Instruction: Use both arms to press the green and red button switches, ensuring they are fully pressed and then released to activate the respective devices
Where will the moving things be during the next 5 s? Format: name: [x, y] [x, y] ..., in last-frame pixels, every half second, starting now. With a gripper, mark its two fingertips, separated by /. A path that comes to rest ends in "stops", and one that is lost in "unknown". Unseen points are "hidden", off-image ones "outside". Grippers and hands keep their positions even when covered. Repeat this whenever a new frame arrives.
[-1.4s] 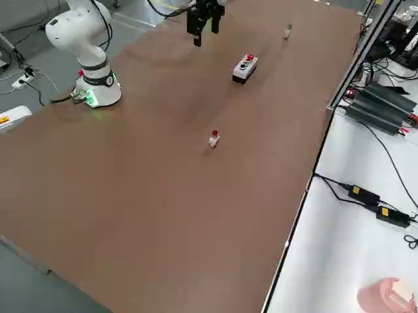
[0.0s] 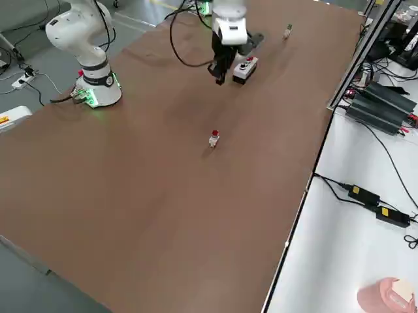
robot's left gripper: outside [298, 0]/outside [297, 10]/[297, 10] [291, 22]/[291, 22] [291, 23]/[291, 22] stops
robot's right gripper: [219, 83]/[221, 82] [224, 113]/[225, 112] [226, 132]/[227, 131] [222, 135]/[223, 134] stops

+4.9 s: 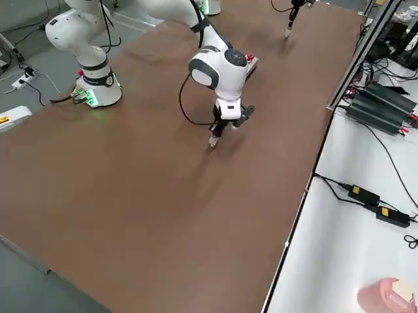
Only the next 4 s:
robot's left gripper: [290, 26]/[290, 25] [290, 25]/[290, 25] [292, 23]/[292, 23] [298, 13]/[298, 13] outside outside outside outside outside
robot's right gripper: [218, 135]/[220, 134] [219, 135]/[220, 134] [218, 134]/[219, 133] [218, 133]/[219, 132] [220, 129]/[222, 128] [218, 127]/[228, 117] [214, 101]/[228, 88] [205, 64]/[222, 53] [202, 44]/[220, 32]

